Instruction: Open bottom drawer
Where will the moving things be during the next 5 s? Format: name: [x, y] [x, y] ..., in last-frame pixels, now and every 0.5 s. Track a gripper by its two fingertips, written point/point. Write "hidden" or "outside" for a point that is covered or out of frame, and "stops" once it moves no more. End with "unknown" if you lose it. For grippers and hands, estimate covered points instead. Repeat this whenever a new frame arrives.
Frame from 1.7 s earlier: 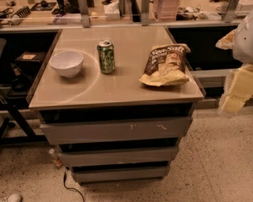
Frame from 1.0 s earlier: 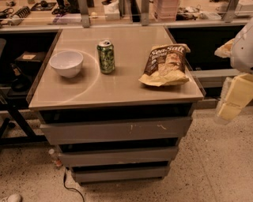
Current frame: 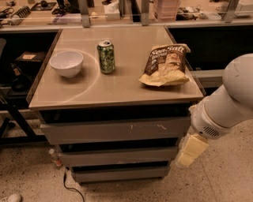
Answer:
robot gripper with yellow fingers: [181, 166]/[189, 109] [177, 172]/[187, 117] [164, 183]/[177, 132] [153, 192]/[168, 146] [152, 195]/[167, 148] [148, 197]/[164, 156] [144, 200]/[160, 164] [141, 200]/[158, 170] [139, 200]/[156, 172] [137, 200]/[154, 173] [136, 200]/[154, 174]

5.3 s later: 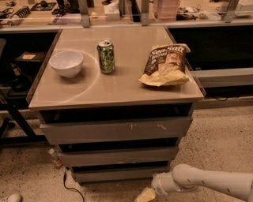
robot gripper with yellow fingers: [136, 200]/[153, 175] [135, 198]/[153, 173] [134, 194]/[152, 170] [133, 190]/[151, 168] [132, 191]/[151, 167] [132, 190]/[151, 166] [133, 186]/[152, 163] [132, 186]/[151, 163] [130, 186]/[150, 163] [131, 188]/[150, 165] [132, 191]/[150, 167]

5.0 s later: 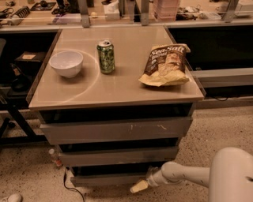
gray drawer: [121, 173] [121, 177] [121, 180] [121, 181] [121, 182] [121, 182] [121, 182] [121, 183] [121, 187] [122, 190] [122, 192]
robot gripper with yellow fingers: [132, 191]/[150, 167] [133, 194]/[152, 171] [136, 198]/[154, 178] [138, 200]/[156, 183] [137, 200]/[154, 180] [136, 200]/[154, 178] [139, 200]/[156, 180] [142, 200]/[159, 183] [145, 200]/[161, 187] [148, 200]/[163, 190] [149, 200]/[164, 195]

